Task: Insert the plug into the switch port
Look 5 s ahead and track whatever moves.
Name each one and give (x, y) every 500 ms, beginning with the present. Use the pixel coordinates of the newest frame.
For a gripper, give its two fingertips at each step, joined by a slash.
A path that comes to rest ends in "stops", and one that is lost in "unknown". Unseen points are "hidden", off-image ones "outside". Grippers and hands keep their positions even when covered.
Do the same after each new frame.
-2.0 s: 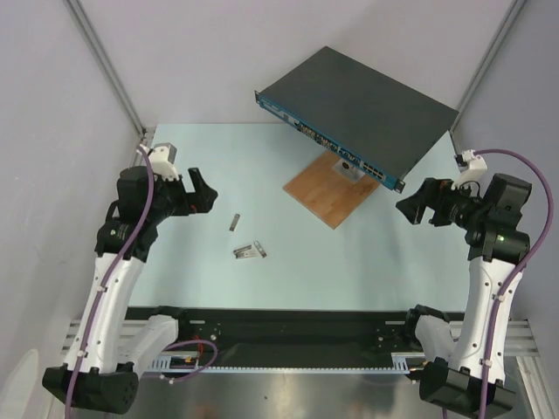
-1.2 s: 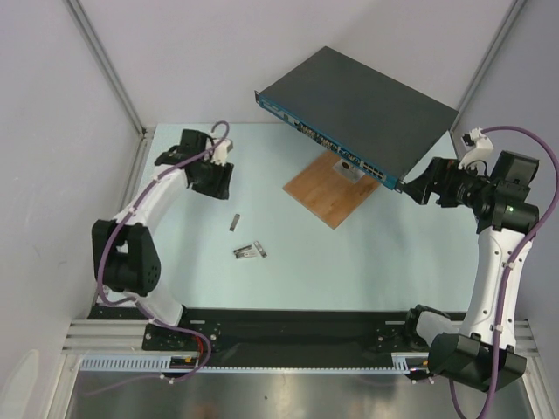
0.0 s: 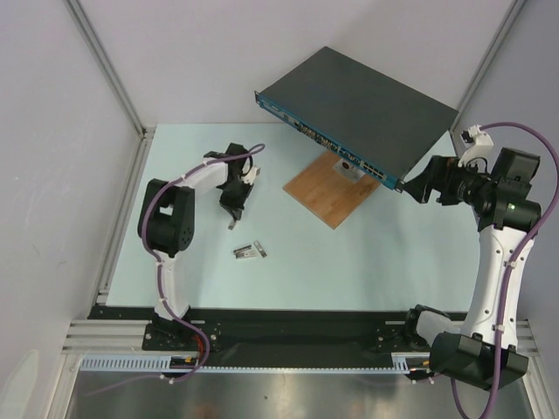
small silver transceiver plug: (234, 222) (240, 147) (279, 154) (288, 151) (297, 157) (302, 179) (295, 215) (295, 216) (296, 213) (303, 206) hidden
robot's left gripper: (238, 217)/(238, 217) (241, 135)/(241, 135) (276, 143)/(276, 143) (286, 141)/(286, 141) (277, 147)/(285, 145) (253, 160)/(263, 190) (287, 208)/(284, 226) (290, 207)/(287, 219) (292, 215)/(292, 216) (294, 206)/(294, 206) (319, 186)/(319, 186)
robot's right gripper: (405, 185)/(432, 184) (378, 152)/(404, 139) (299, 174)/(319, 145) (280, 167)/(296, 146) (294, 157)/(294, 157) (307, 190)/(307, 189) (299, 229)/(299, 228) (299, 227)/(298, 227) (299, 226)/(299, 226) (315, 182)/(326, 166) (400, 143)/(423, 148)

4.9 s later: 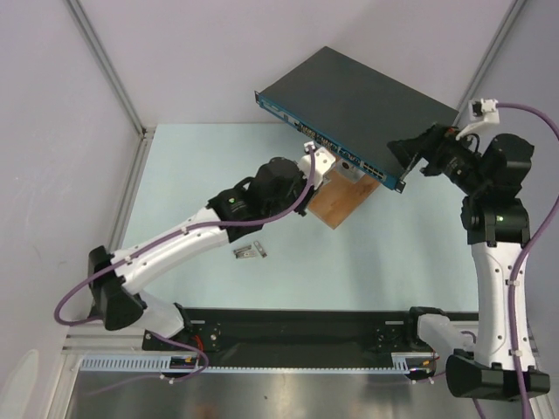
robot's left gripper: (316, 189)/(316, 189) (331, 179)/(331, 179) (327, 171)/(327, 171) (324, 164)/(324, 164) (324, 161)/(324, 161) (325, 160)/(325, 160) (331, 154)/(331, 154) (324, 149)/(334, 156) (317, 153)/(319, 155) (327, 156)/(328, 157) (331, 154)/(331, 155)
robot's right gripper: (391, 142)/(414, 143) (402, 158)/(416, 173) (399, 157)/(404, 169) stops

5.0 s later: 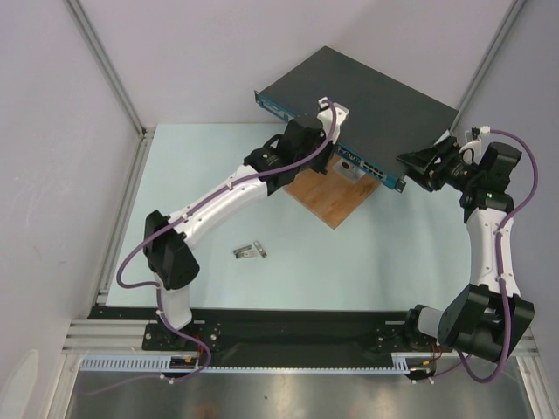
small silver transceiver plug: (260, 249) (260, 249) (260, 249) (260, 249) hidden hidden hidden hidden (290, 162) (286, 142) (283, 139)
robot's left gripper: (331, 154)/(331, 154) (331, 154)/(331, 154) (268, 160)/(286, 171) (223, 213)/(239, 237) (254, 237)/(251, 261) (274, 243)/(261, 259) (266, 244)/(260, 251) (282, 241)/(280, 243) (297, 167)/(298, 170) (287, 140)/(288, 141) (284, 137)/(285, 139)
robot's right gripper: (399, 158)/(403, 169) (399, 158)/(403, 169) (399, 155)/(409, 170) (443, 155)/(464, 170) (438, 171)/(466, 175) (435, 175)/(464, 179) (435, 179)/(464, 182) (431, 173)/(457, 174) (408, 152)/(435, 140) (318, 185)/(334, 158) (293, 171)/(310, 145)

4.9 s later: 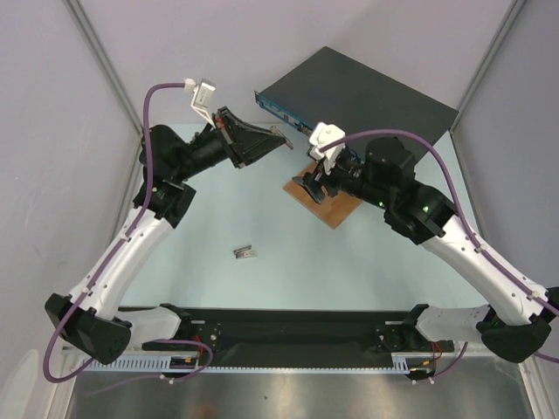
small silver transceiver plug: (282, 137) (285, 145) (286, 149) (302, 191) (308, 209) (307, 210) (308, 210) (307, 196) (311, 171) (329, 171) (336, 168)
robot's left gripper: (284, 136)/(285, 137) (290, 145)/(291, 146) (289, 154)/(291, 156) (277, 171)/(285, 189) (287, 210)/(292, 230) (300, 208)/(305, 224) (307, 211)/(308, 215) (298, 197)/(300, 200) (299, 170)/(302, 173) (326, 174)/(329, 177) (330, 173)/(332, 175)
robot's right gripper: (294, 176)/(310, 151) (284, 167)/(298, 143) (292, 152)/(293, 151) (316, 183)/(316, 182) (313, 198)/(314, 197) (313, 199)/(313, 198) (314, 200)/(315, 198) (328, 221)/(330, 191) (360, 146)/(392, 124) (422, 147)/(437, 162) (415, 153)/(415, 172)

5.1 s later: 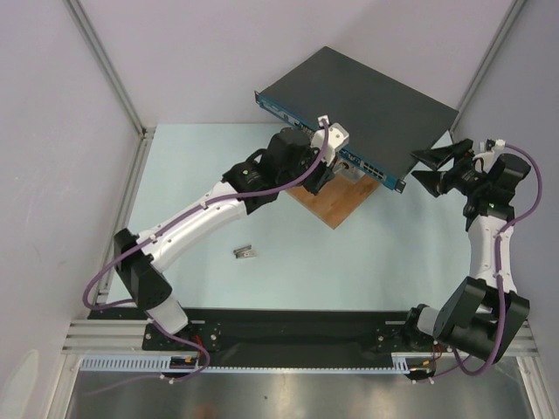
robot's left gripper: (331, 173)/(333, 175) (332, 164)/(335, 167) (329, 161)/(332, 163) (331, 161)/(333, 164) (332, 165)/(335, 167) (333, 164)/(336, 166) (333, 163)/(336, 165) (334, 162)/(336, 165) (328, 172)/(331, 175) (332, 172)/(334, 174) (332, 164)/(335, 166)

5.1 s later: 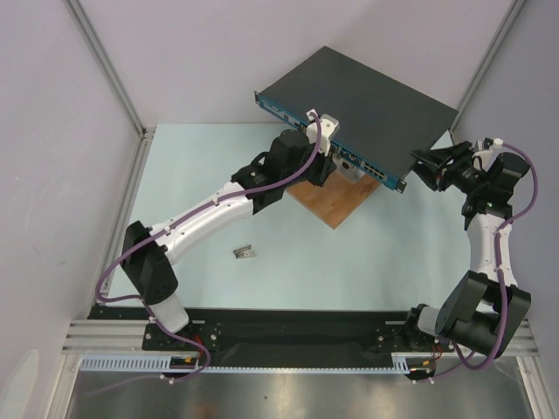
robot's left gripper: (332, 164)/(335, 165) (333, 164)/(336, 166) (333, 164)/(336, 166) (333, 165)/(335, 167) (334, 163)/(337, 165) (333, 162)/(335, 164) (332, 161)/(334, 163) (338, 158)/(341, 160) (340, 156)/(343, 158) (329, 150)/(342, 160) (330, 164)/(333, 166)

